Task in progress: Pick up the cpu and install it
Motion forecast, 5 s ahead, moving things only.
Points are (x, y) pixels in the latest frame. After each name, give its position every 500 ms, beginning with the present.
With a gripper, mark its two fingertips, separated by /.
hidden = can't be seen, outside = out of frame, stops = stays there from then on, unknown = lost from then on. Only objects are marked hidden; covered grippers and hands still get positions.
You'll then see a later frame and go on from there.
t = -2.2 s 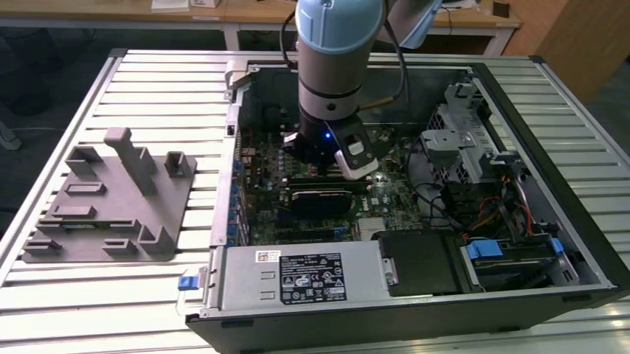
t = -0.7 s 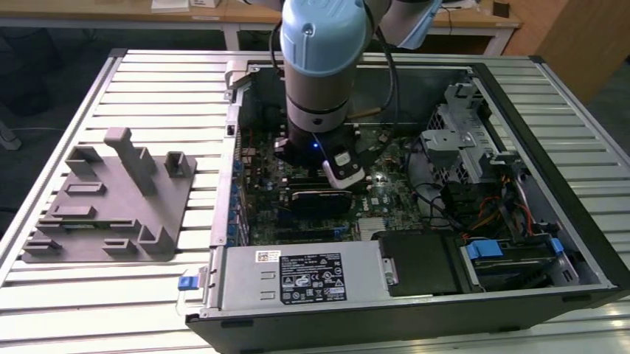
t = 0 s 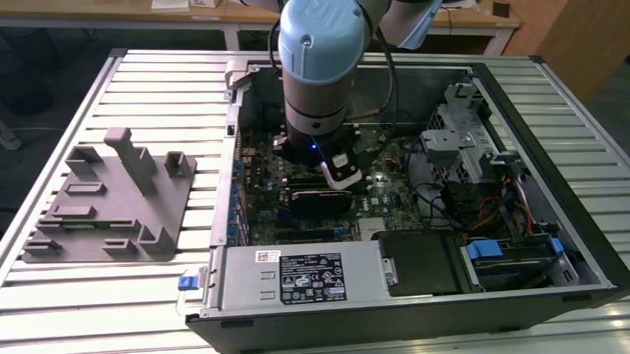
gripper: (311, 168)/(310, 168) (311, 168)/(310, 168) (311, 163)/(311, 163) (311, 156)/(311, 156) (312, 151)/(311, 151) (314, 151)/(314, 151) (319, 157)/(319, 157) (326, 159)/(325, 158) (325, 162)/(325, 162) (323, 164)/(323, 164) (319, 166)/(318, 166)

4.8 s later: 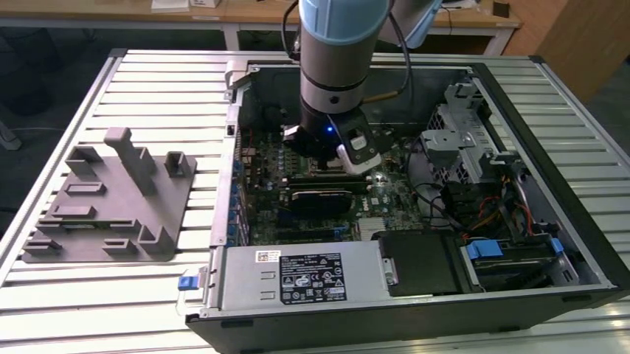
gripper: (321, 165)/(320, 165) (317, 168)/(317, 168) (316, 171)/(316, 171) (315, 170)/(314, 170) (313, 170)/(312, 170) (311, 170)/(310, 170) stops

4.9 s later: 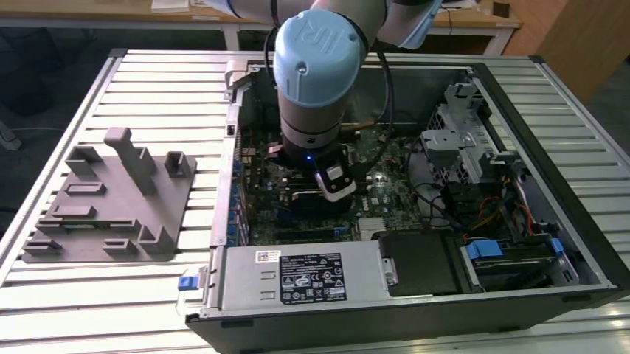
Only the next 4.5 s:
gripper: (306, 172)/(306, 172) (306, 169)/(306, 169) (306, 163)/(306, 163) (307, 157)/(306, 157) (308, 161)/(307, 161) (309, 167)/(309, 167) (311, 168)/(311, 168) (314, 164)/(313, 164) (319, 160)/(318, 160) (324, 156)/(323, 156)

